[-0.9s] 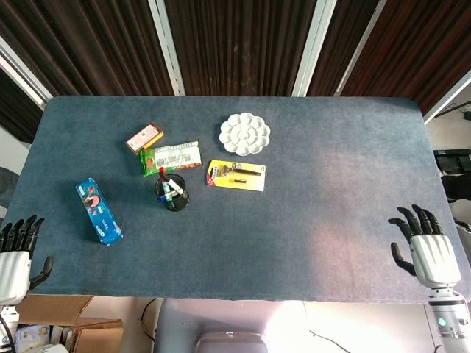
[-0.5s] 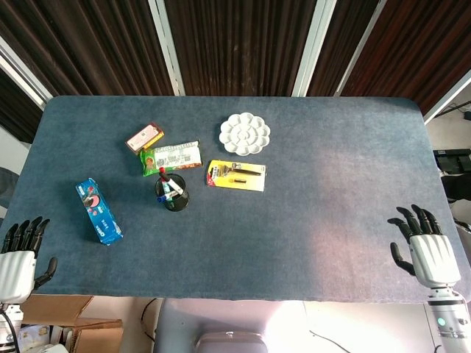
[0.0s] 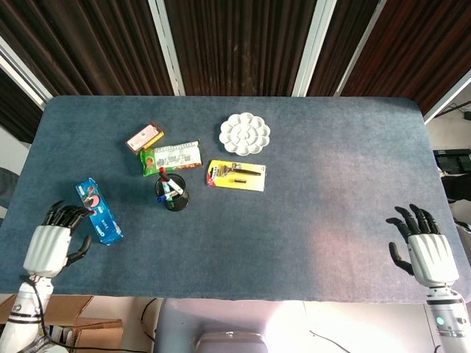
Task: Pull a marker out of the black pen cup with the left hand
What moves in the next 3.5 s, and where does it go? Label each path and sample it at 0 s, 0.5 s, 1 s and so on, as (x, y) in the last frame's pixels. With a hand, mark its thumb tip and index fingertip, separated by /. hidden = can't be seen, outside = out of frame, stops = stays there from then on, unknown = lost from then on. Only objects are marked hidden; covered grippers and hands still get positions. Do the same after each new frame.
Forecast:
white marker with blue cap: (169, 196) (169, 196) (169, 196) (169, 195) (167, 194) (167, 195) (206, 190) (212, 208)
left robot hand: (89, 237)/(94, 213) (142, 215)/(145, 193) (162, 205)/(166, 188) (162, 203)/(164, 191) (161, 200)/(161, 192) (159, 204)/(159, 195) (198, 199)/(200, 190) (218, 204)/(225, 172)

